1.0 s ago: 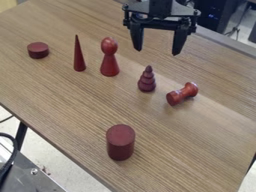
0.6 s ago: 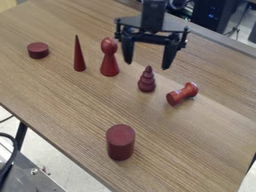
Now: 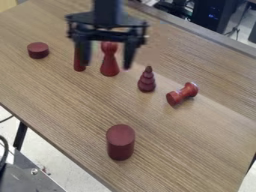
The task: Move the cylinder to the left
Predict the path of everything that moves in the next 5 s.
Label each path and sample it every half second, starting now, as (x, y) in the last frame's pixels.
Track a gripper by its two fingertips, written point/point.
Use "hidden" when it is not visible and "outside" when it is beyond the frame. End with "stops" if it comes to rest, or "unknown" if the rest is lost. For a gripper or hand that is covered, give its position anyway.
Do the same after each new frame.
large dark red cylinder: (120, 142) (120, 142) (120, 142) (120, 142) (120, 142) (121, 142) (121, 142) (120, 141) (116, 134) (112, 128) (93, 104)
black robot gripper: (85, 66)/(127, 69) (71, 92)/(113, 99) (57, 119)/(99, 128) (63, 134)/(105, 145) (82, 141)/(123, 154) (94, 142)/(133, 155) (100, 139)/(138, 151) (104, 135)/(141, 146) (99, 129)/(135, 138) (95, 122)/(129, 131) (75, 99)/(109, 106)

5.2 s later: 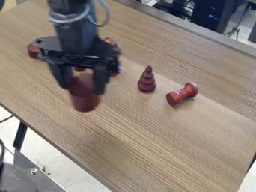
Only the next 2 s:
large dark red cylinder: (84, 92) (73, 76) (68, 66) (62, 66) (56, 66)
black robot gripper: (66, 88)/(99, 94) (56, 74)/(86, 75) (52, 65)/(80, 63) (46, 68)/(76, 65) (41, 71)/(71, 67)

